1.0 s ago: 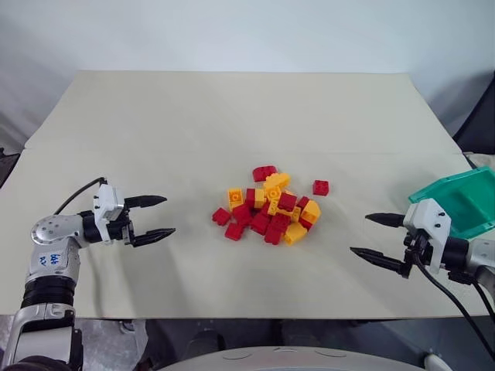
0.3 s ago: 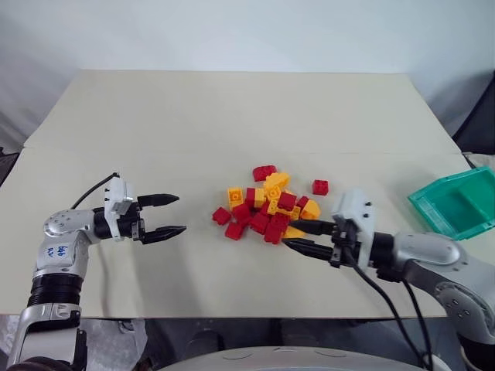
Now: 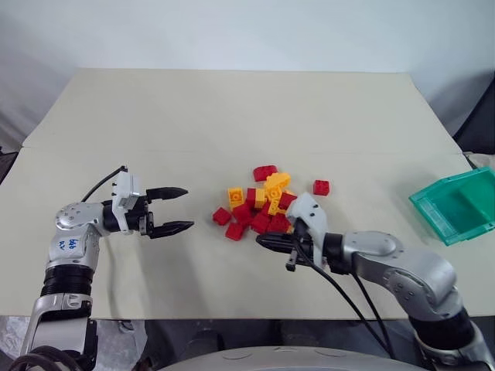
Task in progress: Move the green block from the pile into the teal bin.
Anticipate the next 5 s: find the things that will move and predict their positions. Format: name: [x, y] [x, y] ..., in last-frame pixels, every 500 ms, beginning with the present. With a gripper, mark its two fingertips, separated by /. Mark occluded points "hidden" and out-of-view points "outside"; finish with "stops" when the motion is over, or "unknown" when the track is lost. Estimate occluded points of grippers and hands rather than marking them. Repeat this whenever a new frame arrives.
green block: hidden [284, 210] [284, 210] [284, 210] [284, 210] [284, 210] [285, 211] [285, 211] [285, 211] [285, 210] [309, 178]
yellow rectangular block: hidden [295, 233] [295, 233] [295, 233] [295, 233] [295, 238] [300, 240] [304, 241] stops
red square block: [320, 188] hidden [331, 184] [327, 182] hidden [331, 183] [331, 183] [331, 183] hidden hidden [333, 183]
red square block: [287, 202] [303, 182] hidden [319, 196] hidden hidden hidden hidden hidden hidden [324, 197]
yellow studded block: [288, 212] [306, 190] [312, 183] [310, 182] hidden hidden [316, 182] [316, 182] hidden [316, 182] [316, 182]
left gripper: [188, 192]/[194, 223] [196, 186]/[203, 219] [201, 185]/[208, 217] [200, 188]/[206, 220] [200, 189]/[207, 221] [197, 192]/[207, 224] [199, 190]/[209, 222] [200, 189]/[210, 221] [203, 188]/[213, 220] [202, 187]/[212, 219] [230, 176]/[235, 211]
right gripper: [257, 237]/[256, 240] [288, 192]/[287, 195] [313, 192]/[310, 198] [340, 175]/[325, 206] [287, 190]/[281, 217] [288, 201]/[285, 232] [281, 202]/[278, 233] [283, 201]/[279, 232] [291, 195]/[287, 221] [285, 201]/[279, 220] [313, 169]/[299, 188]

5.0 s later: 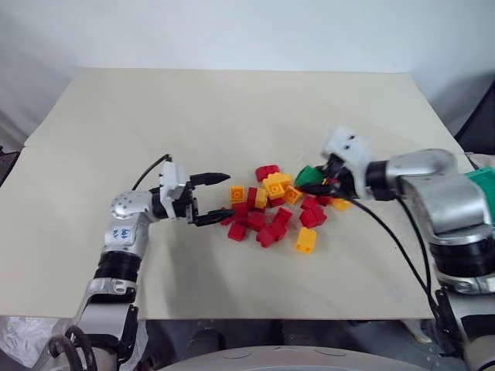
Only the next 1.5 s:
left gripper: [230, 176]/[235, 211] [308, 161]/[314, 199] [281, 168]/[287, 203] [235, 177]/[243, 208]
right gripper: [313, 169]/[299, 188] outside outside [381, 182]/[360, 212]

